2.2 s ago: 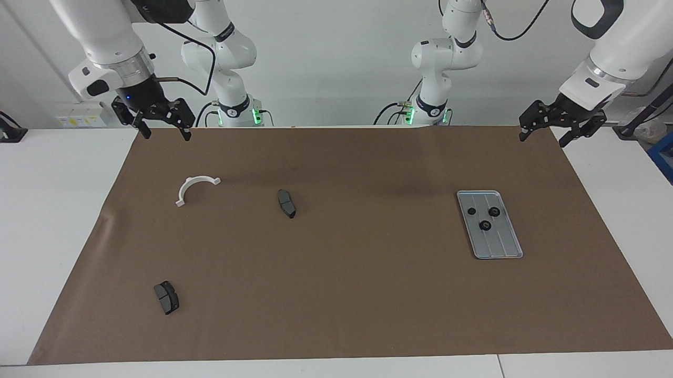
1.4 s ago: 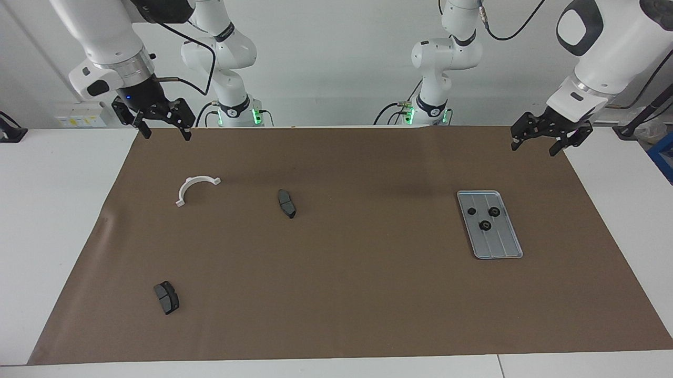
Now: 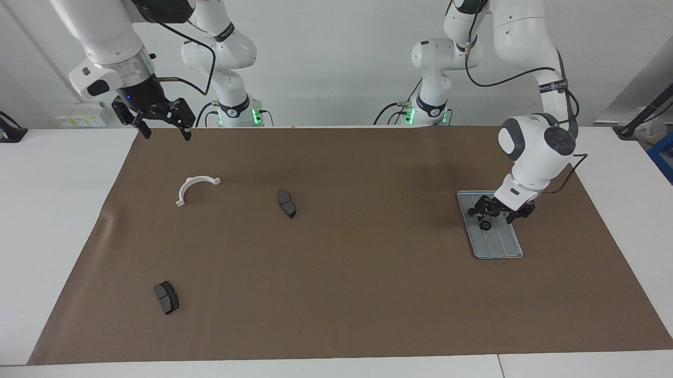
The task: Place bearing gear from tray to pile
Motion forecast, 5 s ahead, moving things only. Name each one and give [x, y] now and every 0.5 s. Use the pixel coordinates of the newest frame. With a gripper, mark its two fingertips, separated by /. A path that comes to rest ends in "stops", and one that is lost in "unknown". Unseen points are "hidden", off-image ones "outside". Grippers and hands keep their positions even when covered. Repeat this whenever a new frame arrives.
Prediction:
black bearing gear: [485, 225] [485, 225] [485, 225] [485, 225] [453, 223] [393, 214] [357, 207] [347, 211] stops
robot's left gripper: [481, 220]/[508, 221] [479, 225]/[500, 227] [479, 226]/[493, 227] [481, 226]/[491, 227] [462, 227]/[472, 226] [384, 215]/[394, 212] [347, 208]/[357, 206] [348, 213]/[375, 207] [432, 217]/[460, 211] [462, 215]/[486, 210] [466, 211]/[486, 205]
robot's right gripper: [149, 136]/[187, 138] [149, 136]/[187, 138] [149, 136]/[187, 138] [149, 136]/[187, 138] [149, 136]/[187, 138] [149, 136]/[187, 138] [143, 135]/[180, 138] [145, 140]/[182, 142] [231, 176]/[266, 176] [314, 202]/[345, 203] [335, 209]/[362, 208]

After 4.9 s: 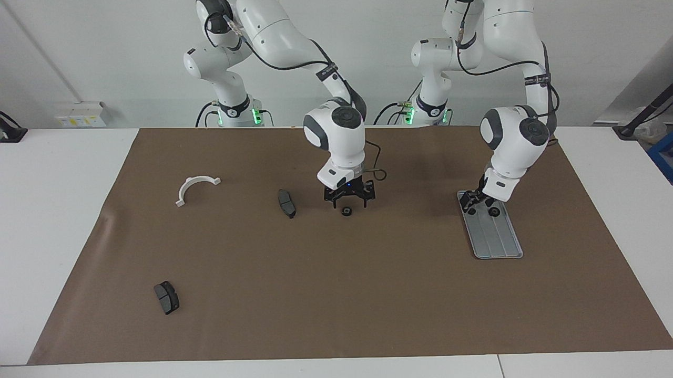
black bearing gear: [346, 211] [346, 211] [347, 211] [326, 207] [265, 216] [196, 234] [186, 251] stops
small black bearing gear: [471, 211] [471, 211] [471, 211] [470, 211] [469, 212] [451, 216] [381, 205] [356, 207] [350, 211] stops
robot's left gripper: [466, 211]/[487, 205] [465, 211]/[480, 205] [467, 211]/[477, 207] [465, 213]/[473, 209] [467, 214]/[473, 211] [454, 217]/[460, 215] [375, 205]/[381, 203] [349, 206]/[363, 204] [378, 215]/[405, 209] [464, 214]/[492, 211] [495, 210]/[521, 207]
robot's right gripper: [336, 207]/[364, 206] [332, 209]/[359, 209] [342, 211]/[353, 211] [335, 207]/[345, 207] [255, 215]/[267, 215] [188, 232]/[199, 231] [179, 249]/[190, 248] [171, 250]/[201, 248] [215, 230]/[247, 228] [294, 209]/[324, 207] [334, 204]/[362, 201]

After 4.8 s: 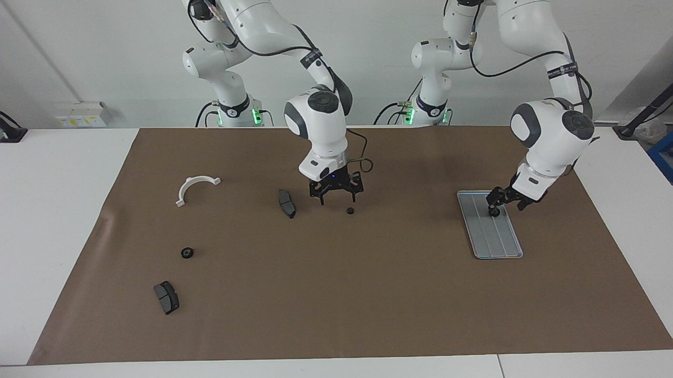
small black bearing gear: [350, 211] [350, 211] [350, 211] [350, 211] [350, 211] [340, 215] [266, 238] [231, 267] [233, 278] stops
black bearing gear: [494, 211] [494, 211] [494, 211] [494, 212] [493, 216] [477, 224] [406, 215] [369, 204] [365, 211] stops
robot's left gripper: [492, 211]/[519, 208] [488, 208]/[510, 204] [486, 212]/[504, 207] [487, 213]/[499, 208] [491, 216]/[499, 213] [474, 226]/[484, 223] [400, 217]/[410, 215] [361, 204]/[372, 203] [357, 206]/[383, 203] [433, 212]/[463, 206] [503, 183]/[536, 181]
robot's right gripper: [324, 204]/[353, 201] [336, 208]/[362, 206] [342, 209]/[359, 208] [345, 211]/[359, 210] [347, 212]/[354, 211] [339, 216]/[347, 215] [263, 237]/[271, 236] [224, 266]/[232, 266] [227, 277]/[236, 277] [227, 266]/[259, 264] [305, 224]/[336, 222]

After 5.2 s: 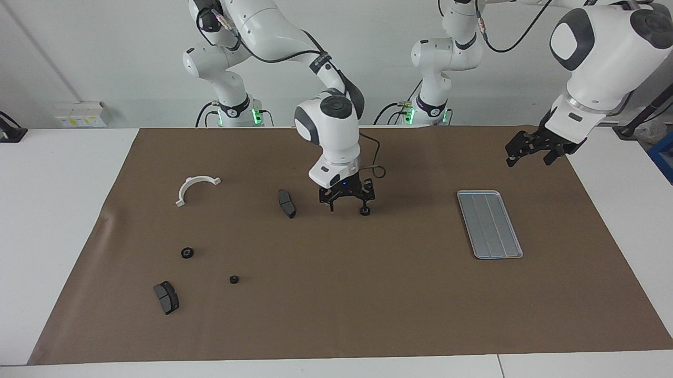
black bearing gear: [365, 211] [365, 211] [365, 211] [364, 211] [358, 210] [296, 211] [237, 213] [217, 217] stops
robot's left gripper: [512, 163]/[547, 161] [516, 151]/[553, 150] [522, 163]/[559, 161] [519, 171]/[556, 170] stops
robot's right gripper: [333, 210]/[363, 209] [351, 211]/[378, 209] [351, 211]/[376, 209] [357, 212]/[368, 212] [355, 211]/[365, 211] [295, 208]/[307, 208] [227, 215]/[239, 214] [209, 217]/[220, 216] [214, 216]/[228, 214] [201, 220]/[232, 218] [171, 205]/[206, 205]

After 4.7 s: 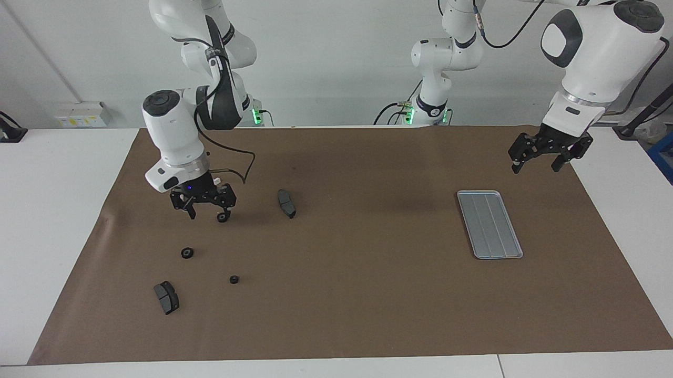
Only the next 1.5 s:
robot's right gripper: [195, 217]/[227, 216] [151, 191]/[187, 192] [127, 140]/[163, 143] [134, 135]/[170, 138]

